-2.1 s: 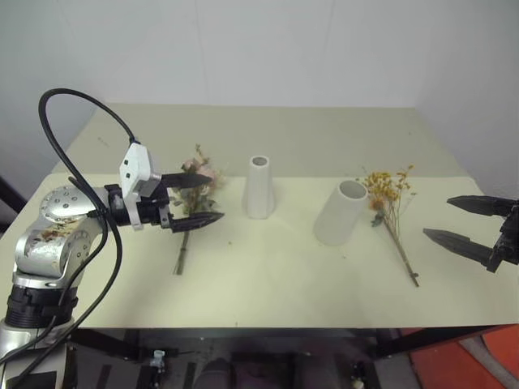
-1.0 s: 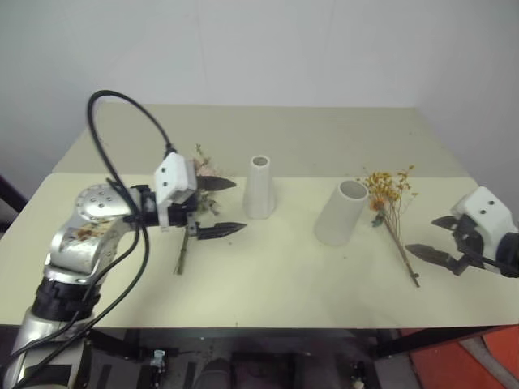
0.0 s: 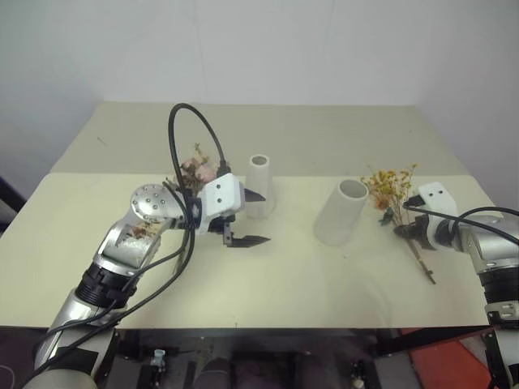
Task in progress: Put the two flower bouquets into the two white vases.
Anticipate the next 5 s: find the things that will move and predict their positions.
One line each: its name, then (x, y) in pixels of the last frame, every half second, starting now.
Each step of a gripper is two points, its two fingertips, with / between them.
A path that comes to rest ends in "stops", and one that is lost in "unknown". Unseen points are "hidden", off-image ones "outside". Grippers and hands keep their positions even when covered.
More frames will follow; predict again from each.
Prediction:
yellow flower bouquet: (397, 211) (435, 128) (468, 48) (439, 64) (411, 84) (391, 109) (371, 126) (379, 153) (380, 150) (384, 152) (387, 152)
left gripper: (266, 199)/(271, 239) (262, 198)/(267, 237) (258, 196)/(264, 235) (258, 196)/(264, 235) (257, 196)/(264, 235) (255, 195)/(262, 233) (255, 195)/(262, 233) (252, 186)/(262, 223) (219, 171)/(243, 199) (167, 215)/(199, 223) (175, 219)/(197, 224)
right gripper: (403, 205)/(393, 230) (427, 142)/(420, 155) (441, 83)/(436, 85) (399, 107)/(395, 108) (371, 133)/(367, 135) (364, 151)/(355, 155) (393, 154)/(362, 165) (392, 175)/(361, 195) (394, 197)/(371, 226) (361, 203)/(348, 242) (347, 206)/(337, 246)

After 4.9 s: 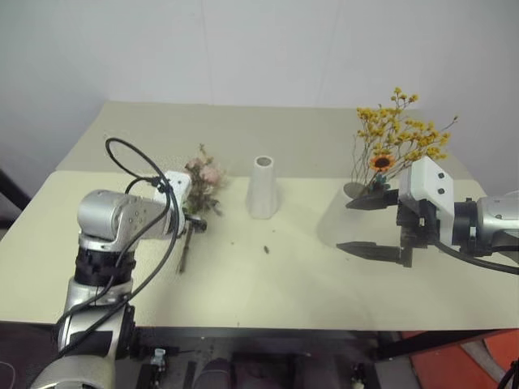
pink rose bouquet: (196, 198) (198, 199) (178, 172) (147, 43) (171, 8) (219, 17) (233, 27) (240, 37) (246, 48) (258, 66) (263, 77)
left gripper: (170, 219)/(197, 224) (193, 219)/(197, 220) (178, 193)/(182, 194) (166, 90)/(170, 91) (196, 37)/(200, 38) (238, 51)/(242, 52) (250, 70)/(255, 71) (255, 82)/(260, 84) (260, 96)/(264, 97) (267, 118)/(272, 120) (268, 127)/(272, 130)
right gripper: (345, 206)/(336, 246) (354, 207)/(341, 246) (354, 207)/(340, 245) (352, 189)/(330, 224) (349, 193)/(323, 229) (355, 197)/(325, 230) (359, 195)/(328, 228) (360, 195)/(329, 227) (361, 195)/(329, 227) (358, 195)/(328, 229) (358, 198)/(326, 230)

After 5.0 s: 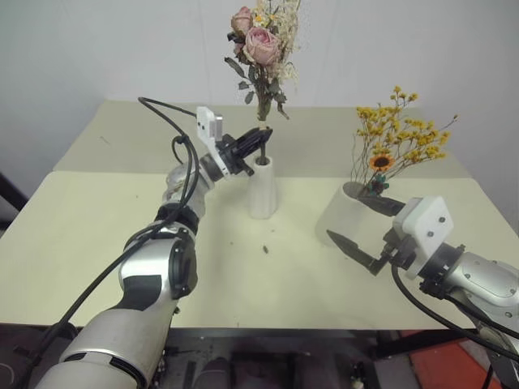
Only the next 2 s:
pink rose bouquet: (263, 77) (257, 85) (249, 112) stops
left gripper: (268, 127)/(272, 130) (257, 129)/(278, 138) (244, 141)/(279, 161) (228, 134)/(263, 160) (201, 137)/(217, 170)

